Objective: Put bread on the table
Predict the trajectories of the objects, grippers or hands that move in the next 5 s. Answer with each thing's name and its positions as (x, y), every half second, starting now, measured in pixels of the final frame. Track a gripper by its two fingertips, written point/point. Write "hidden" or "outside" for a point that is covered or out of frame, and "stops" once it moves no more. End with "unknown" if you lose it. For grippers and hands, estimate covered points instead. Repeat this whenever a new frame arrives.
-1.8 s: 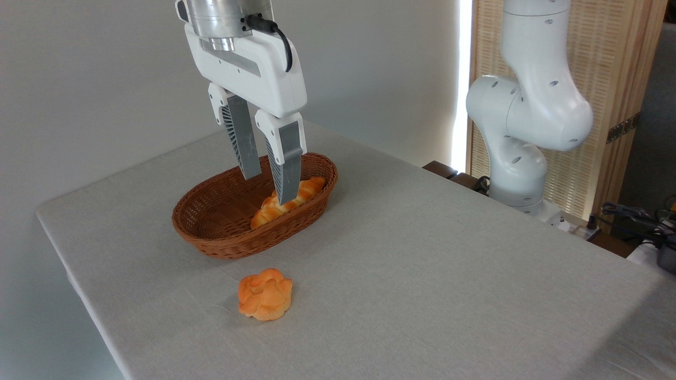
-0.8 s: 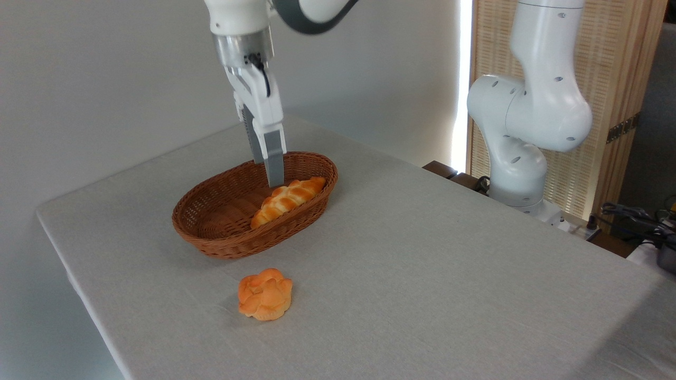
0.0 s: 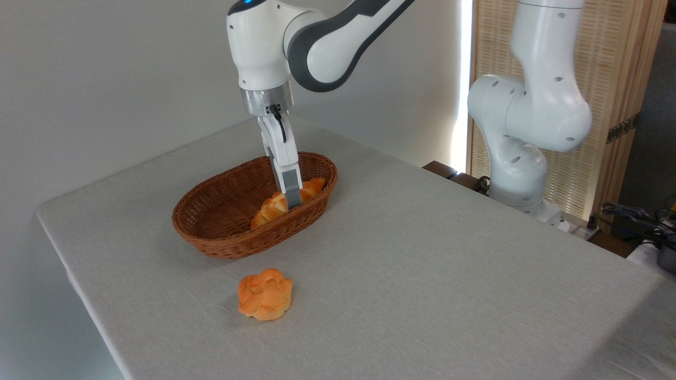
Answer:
long golden bread roll: (288, 205) (286, 203) (286, 203) (279, 195) (251, 177) (286, 193) (330, 216) (341, 231) (342, 236) (344, 240) (344, 243)
robot gripper: (283, 192)/(296, 217) (286, 202)/(294, 213) (286, 202)/(294, 213) (278, 195)/(284, 206) (250, 174)/(258, 183) (284, 188)/(293, 198) (327, 211)/(335, 221) (338, 227)/(346, 237) (337, 227)/(348, 243) (333, 224)/(351, 250) (330, 219)/(351, 252)

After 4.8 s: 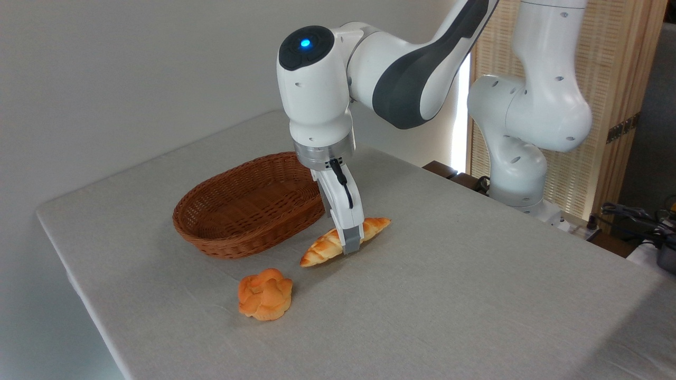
robot gripper: (332, 222)/(353, 252) (327, 215)/(349, 251) (316, 199)/(342, 234) (290, 181)/(319, 213) (265, 163)/(295, 191) (254, 157)/(286, 183) (260, 164)/(294, 190) (264, 168)/(299, 194) stops

